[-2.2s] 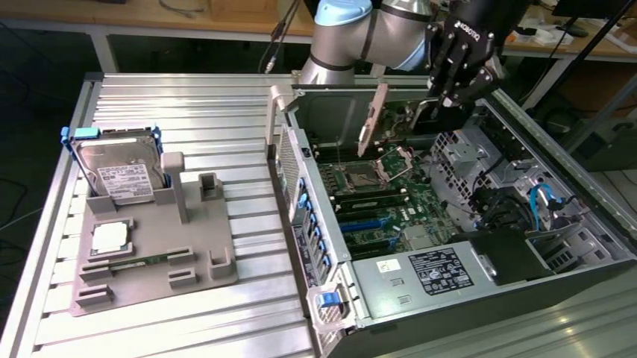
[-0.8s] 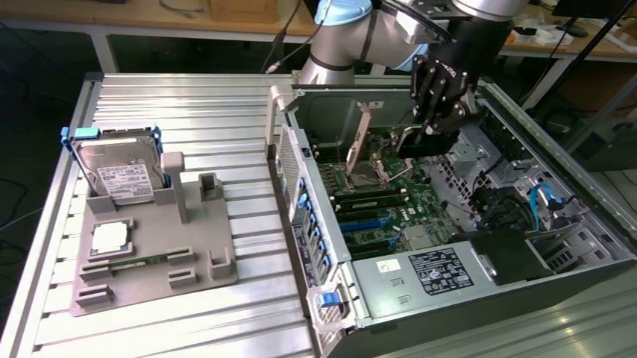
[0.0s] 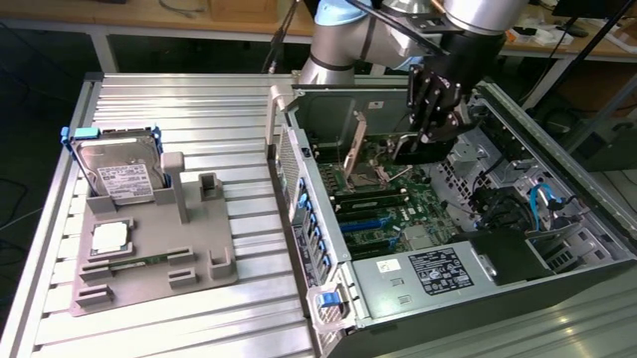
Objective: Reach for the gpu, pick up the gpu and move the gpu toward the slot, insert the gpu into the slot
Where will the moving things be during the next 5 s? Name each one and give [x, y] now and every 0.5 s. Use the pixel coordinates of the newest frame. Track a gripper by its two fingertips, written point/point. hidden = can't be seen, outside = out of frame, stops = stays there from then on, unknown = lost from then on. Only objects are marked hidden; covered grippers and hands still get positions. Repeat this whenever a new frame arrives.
graphics card: [398, 148] [393, 153] [389, 159] [390, 168] [388, 174] [383, 176] [381, 180] [379, 184] [377, 187] [376, 191] [374, 195]
gripper: [411, 141]/[416, 149] [402, 144]/[407, 153] [402, 152]/[407, 160] [403, 162]/[407, 170] [400, 166]/[404, 174] [394, 169]/[398, 177] [391, 173]/[395, 182] [389, 177]/[393, 185] [387, 181]/[391, 189] [384, 185]/[388, 193] [382, 189]/[386, 197]

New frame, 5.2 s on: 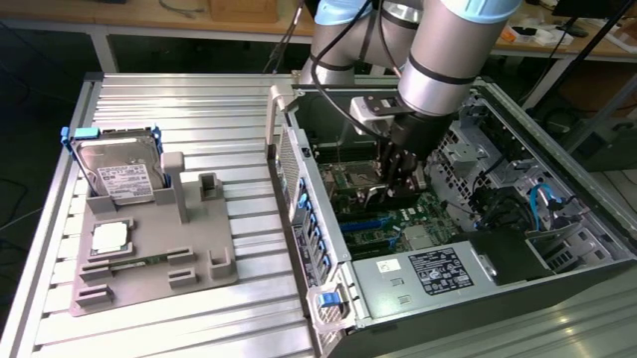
graphics card: [373, 197] [372, 199] [371, 202] [370, 203] [370, 204] [370, 205] stops
gripper: [382, 191]/[386, 200] [381, 195]/[385, 203] [378, 196]/[382, 205] [378, 198]/[382, 207] [378, 200]/[382, 208] [377, 200]/[381, 209] [376, 201]/[380, 209] stops

